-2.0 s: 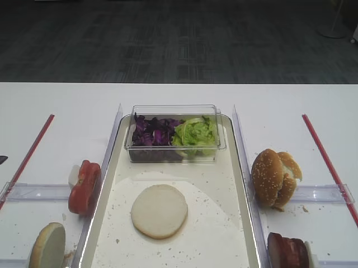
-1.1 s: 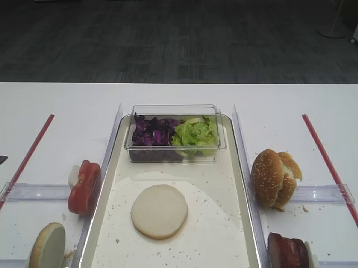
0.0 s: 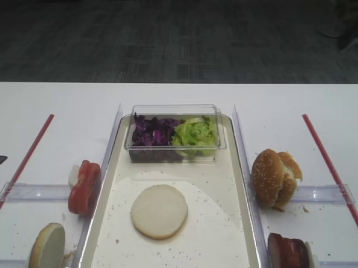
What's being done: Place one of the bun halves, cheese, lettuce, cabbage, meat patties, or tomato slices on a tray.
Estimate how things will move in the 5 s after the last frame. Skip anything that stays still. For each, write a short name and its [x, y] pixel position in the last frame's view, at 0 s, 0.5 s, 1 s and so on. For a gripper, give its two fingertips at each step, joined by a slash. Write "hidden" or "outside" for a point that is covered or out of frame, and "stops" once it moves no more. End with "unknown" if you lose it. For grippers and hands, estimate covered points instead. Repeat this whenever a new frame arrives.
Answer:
robot's right gripper: [342, 45]/outside [308, 75]/[336, 76] [298, 94]/[323, 95] [297, 99]/[321, 99] [257, 108]/[279, 105] [214, 118]/[235, 112] [199, 122]/[221, 114] [193, 118]/[213, 110] [183, 119]/[203, 112] [182, 130]/[200, 124] [182, 139]/[200, 132]

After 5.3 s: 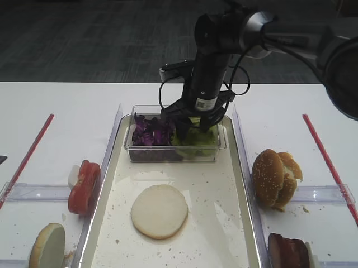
green lettuce leaf: [195, 132] [195, 133] [195, 133] [195, 134] [195, 126] [195, 114] [192, 107] [184, 101] [169, 124] [153, 161] [151, 181]
robot's right gripper: [181, 139]/[200, 132] [184, 141]/[197, 136] [187, 141]/[195, 138] [191, 140]/[193, 139] [191, 130]/[193, 129] [187, 109]/[189, 109] [183, 105]/[185, 104] [173, 90]/[176, 90] [155, 116]/[158, 115] [134, 165]/[137, 163] [135, 174]/[138, 172]

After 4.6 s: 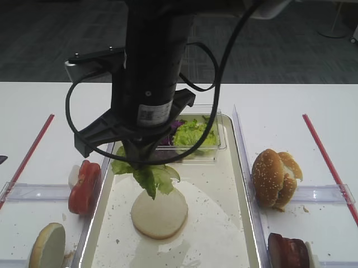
green lettuce leaf: [148, 173] [153, 185] [156, 201] [159, 207] [161, 208] [161, 208] [158, 214] stops
robot's right gripper: [130, 169]/[133, 167] [137, 183]/[140, 181] [139, 203]/[142, 201] [143, 212]/[146, 209] [150, 208]/[152, 206] [149, 208]/[152, 205] [140, 215]/[162, 197] [140, 217]/[170, 189] [121, 186]/[153, 161] [119, 166]/[152, 141] [143, 148]/[173, 125]

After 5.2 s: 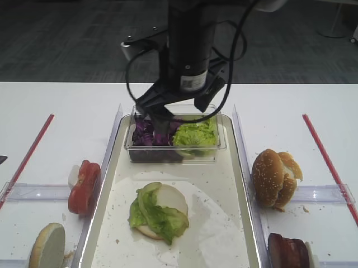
robot's right gripper: [163, 133]/[193, 115] [238, 100]/[268, 89] [292, 88]/[325, 81] [317, 85]/[351, 80] [330, 65]/outside outside outside outside outside outside outside

